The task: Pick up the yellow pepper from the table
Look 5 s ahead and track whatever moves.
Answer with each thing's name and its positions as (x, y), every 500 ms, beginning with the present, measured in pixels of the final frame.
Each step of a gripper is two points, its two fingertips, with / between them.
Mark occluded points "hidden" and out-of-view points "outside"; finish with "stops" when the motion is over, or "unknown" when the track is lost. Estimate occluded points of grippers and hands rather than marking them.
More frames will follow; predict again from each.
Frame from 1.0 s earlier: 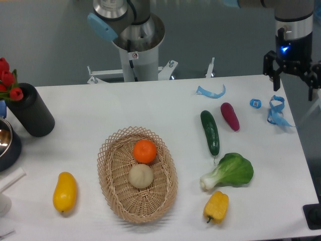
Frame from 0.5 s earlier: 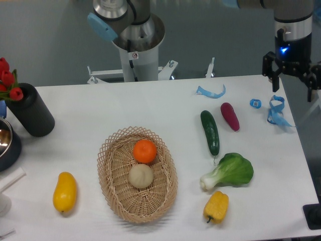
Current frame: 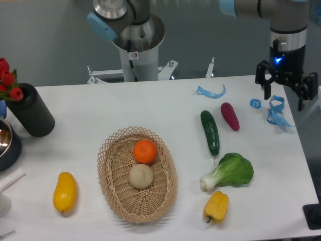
yellow bell pepper: (216, 207) (216, 207) (216, 207) (216, 207) (216, 207) (216, 207) (216, 207) (216, 207) (214, 207) (213, 207) (231, 195)
gripper: (300, 109)/(269, 99) (286, 121)/(254, 111) (257, 165)/(224, 156) (239, 194)/(209, 184) (235, 199)/(207, 186) (234, 205)/(206, 191) (234, 205)/(207, 192) (232, 206)/(205, 193) (229, 208)/(202, 195) (221, 210)/(207, 203) (231, 211)/(219, 205)

